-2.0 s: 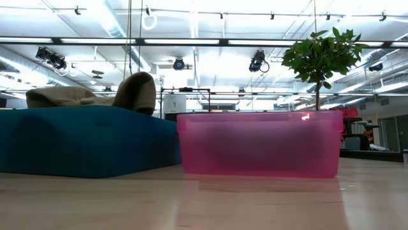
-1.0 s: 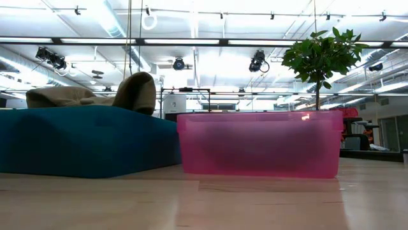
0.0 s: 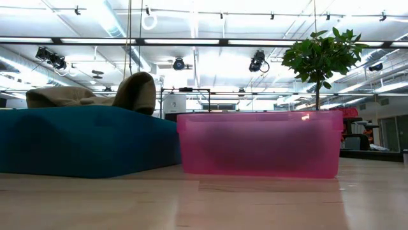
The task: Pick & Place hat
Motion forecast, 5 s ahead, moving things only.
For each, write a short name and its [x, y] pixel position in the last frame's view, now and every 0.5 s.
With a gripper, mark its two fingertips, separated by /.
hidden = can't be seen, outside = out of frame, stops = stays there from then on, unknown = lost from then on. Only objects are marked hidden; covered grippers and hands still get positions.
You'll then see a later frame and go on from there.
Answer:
dark blue denim cap: hidden hidden hidden [261, 16] [254, 49] [241, 80] [240, 105] [240, 102] [248, 100] [253, 107] [254, 118]
translucent pink plastic bin: [259, 144] [259, 144] [259, 144] [259, 144] [259, 144] [259, 144] [259, 144] [263, 144] [280, 144] [288, 144] [288, 144]
robot's right gripper: outside outside outside outside [258, 20]/[258, 21] [241, 44]/[241, 45] [236, 83]/[236, 84] [234, 75]/[238, 91] [251, 46]/[261, 79] [282, 41]/[293, 69] [278, 25]/[279, 34]

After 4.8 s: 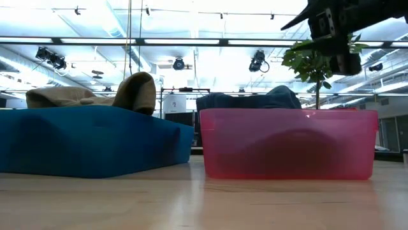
robot's right gripper: [282, 30]/[288, 51] [270, 41]/[271, 42] [276, 120]/[276, 120] [255, 84]/[255, 84] [238, 52]/[238, 55] [236, 7]/[235, 11] [284, 2]/[282, 5] [305, 17]/[304, 19] [299, 32]/[298, 33] [296, 39]/[296, 41] [296, 39]/[296, 41]

